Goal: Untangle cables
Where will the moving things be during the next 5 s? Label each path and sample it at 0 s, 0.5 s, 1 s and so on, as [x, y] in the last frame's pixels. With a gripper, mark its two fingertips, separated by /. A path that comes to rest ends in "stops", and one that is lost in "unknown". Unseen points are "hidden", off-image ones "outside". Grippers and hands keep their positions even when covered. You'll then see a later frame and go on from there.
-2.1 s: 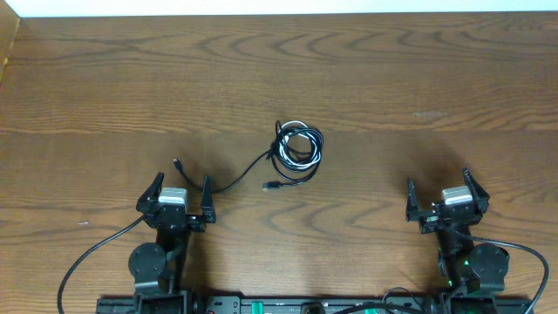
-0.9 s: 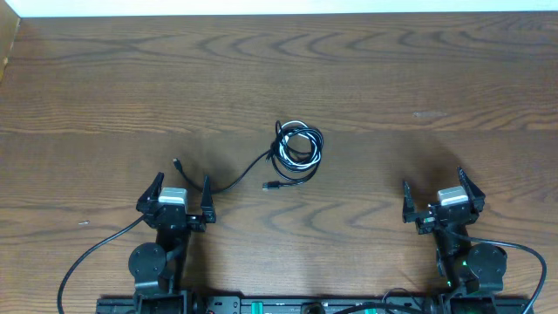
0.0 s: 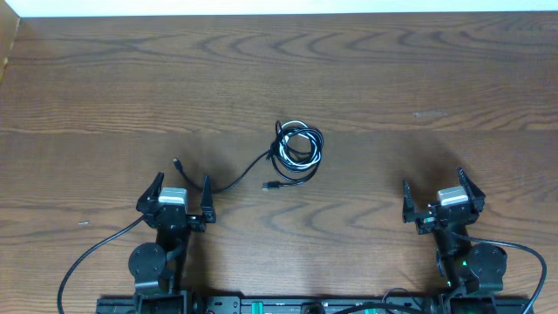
robot's left gripper: [164, 175]/[207, 179] [164, 175]/[207, 179] [164, 175]/[207, 179] [164, 175]/[207, 179] [164, 175]/[207, 179] [164, 175]/[207, 179] [164, 175]/[207, 179] [161, 170]/[205, 174] [138, 162]/[193, 168] [148, 132]/[203, 148] [188, 114]/[227, 126]

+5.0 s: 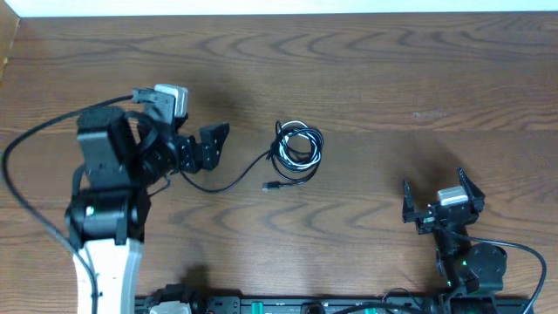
robot's left gripper: [188, 114]/[227, 126] [210, 135]/[223, 137] [198, 146]/[202, 144] [184, 155]/[214, 142] [175, 152]/[206, 139] [173, 151]/[205, 138] [173, 151]/[205, 138] [179, 145]/[192, 139] [193, 129]/[210, 123] [230, 129]/[252, 125] [223, 127]/[245, 123]

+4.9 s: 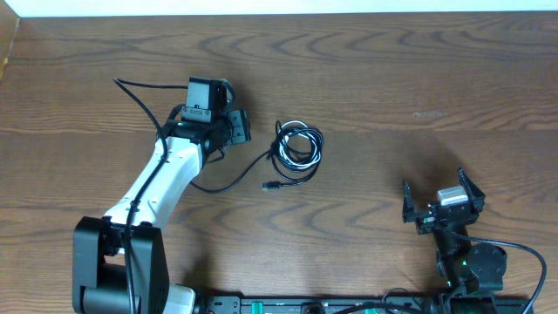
black cable: [282, 158] [282, 158] [282, 158] [282, 158] [282, 158] [282, 158] [282, 158] [282, 158] [282, 158] [278, 158] [262, 154]
white cable: [298, 147] [298, 147] [298, 147] [298, 147] [298, 147] [298, 147] [298, 147] [298, 147] [298, 147] [295, 146] [279, 145]
robot's left gripper: [225, 127]/[248, 124] [221, 127]/[243, 123] [220, 127]/[243, 123] [231, 125]/[232, 125] [220, 127]/[243, 123] stops
robot's right gripper: [405, 181]/[455, 169] [405, 181]/[455, 169] [405, 181]/[455, 169] [405, 181]/[455, 169] [405, 179]/[455, 167] [397, 186]/[453, 161] [414, 132]/[476, 95] [389, 89]/[430, 74] [365, 98]/[365, 98] [318, 110]/[325, 109] [294, 135]/[294, 135]

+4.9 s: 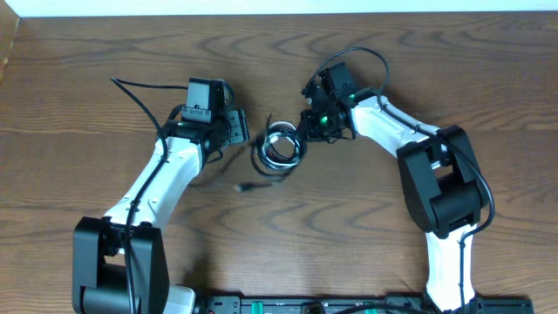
black cable: [264, 156] [254, 146] [254, 146] [243, 149] stops
white cable: [281, 146] [273, 141] [272, 142] [261, 147] [261, 147] [261, 147] [261, 147] [261, 146] [261, 144] stops
robot's left gripper: [219, 128]/[244, 124] [219, 129]/[244, 125] [219, 129]/[244, 125] [219, 129]/[244, 125] [244, 126]/[248, 126] [240, 126]/[255, 127] [218, 128]/[237, 125] [224, 136]/[241, 132] [229, 141]/[241, 138] [235, 140]/[238, 139] [238, 140]/[241, 139]
robot's right gripper: [297, 135]/[297, 135] [286, 123]/[302, 123] [267, 141]/[299, 134] [280, 139]/[281, 139] [289, 119]/[305, 118] [281, 138]/[299, 136] [278, 152]/[288, 151] [277, 151]/[288, 150] [275, 146]/[288, 144] [285, 137]/[299, 136] [283, 141]/[291, 139]

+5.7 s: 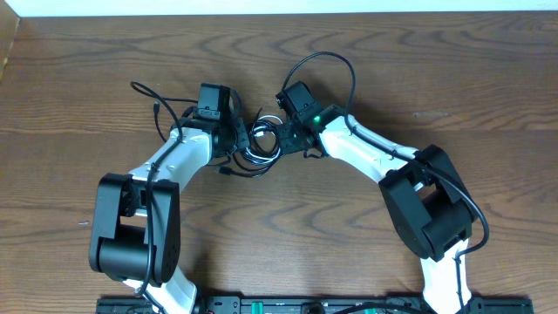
black cable: [245, 147] [245, 147] [244, 148] [247, 147] [257, 145] [257, 146] [259, 148] [261, 150] [264, 152] [269, 151] [270, 151]
robot's right gripper: [285, 140]/[292, 138] [287, 142]/[291, 141] [291, 142]/[293, 142] [299, 138]/[308, 137] [332, 137]/[346, 138] [290, 128]/[309, 126] [283, 138]/[297, 133] [295, 142]/[295, 142] [333, 132]/[333, 132] [300, 121]/[335, 103] [304, 117]/[335, 113]

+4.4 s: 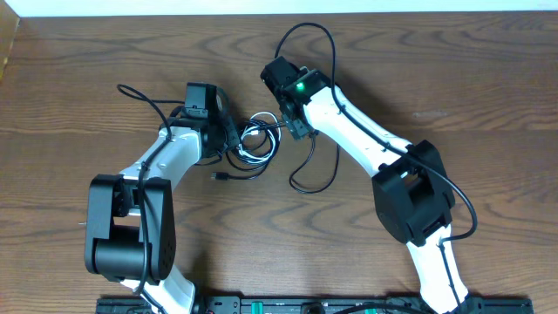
white cable: [259, 140] [265, 138] [265, 138] [267, 138] [270, 140] [275, 139] stops
robot's left gripper: [229, 139]/[232, 138] [238, 136]/[239, 135] [238, 135]/[240, 135] [243, 133]/[244, 133] [255, 131]/[256, 131] [257, 131]/[258, 131] [245, 133]/[259, 131] [239, 136]/[253, 133] [235, 136]/[248, 133] stops
robot's right gripper: [306, 123]/[340, 104] [304, 112]/[337, 107] [301, 137]/[301, 137] [275, 147]/[275, 147] [271, 142]/[271, 142] [273, 138]/[291, 132] [281, 169]/[299, 165] [272, 175]/[306, 169] [287, 157]/[319, 159] [268, 168]/[302, 164] [274, 169]/[290, 166]

